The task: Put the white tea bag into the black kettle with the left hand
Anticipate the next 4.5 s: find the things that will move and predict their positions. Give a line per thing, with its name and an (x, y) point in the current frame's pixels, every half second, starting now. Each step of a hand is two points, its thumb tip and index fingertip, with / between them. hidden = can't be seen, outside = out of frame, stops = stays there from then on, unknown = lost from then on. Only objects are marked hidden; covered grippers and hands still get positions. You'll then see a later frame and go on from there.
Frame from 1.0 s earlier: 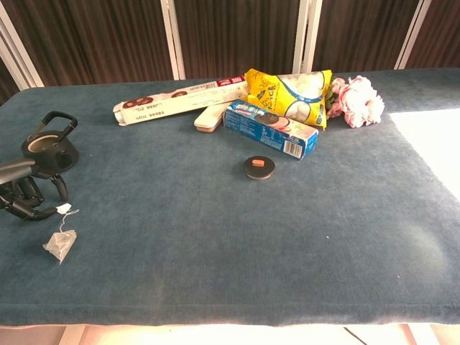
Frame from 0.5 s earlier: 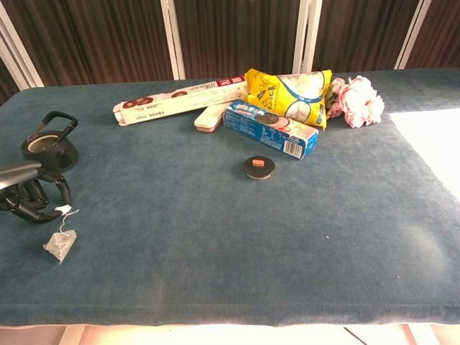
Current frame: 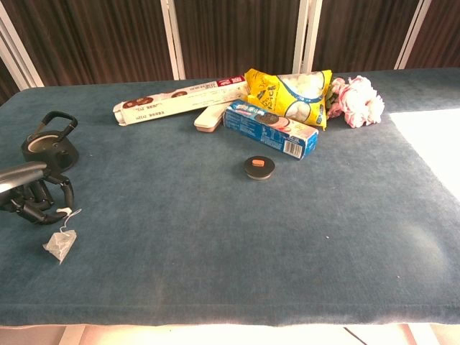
white tea bag: (60, 244) (60, 244) (59, 239) (31, 162) (42, 122) (34, 144) (43, 147) hidden hidden hidden
left robot hand: (65, 213)/(70, 208) (65, 214)/(64, 211) (42, 151)/(40, 146) outside outside outside (19, 105)/(17, 101) (16, 155)/(13, 150) outside outside

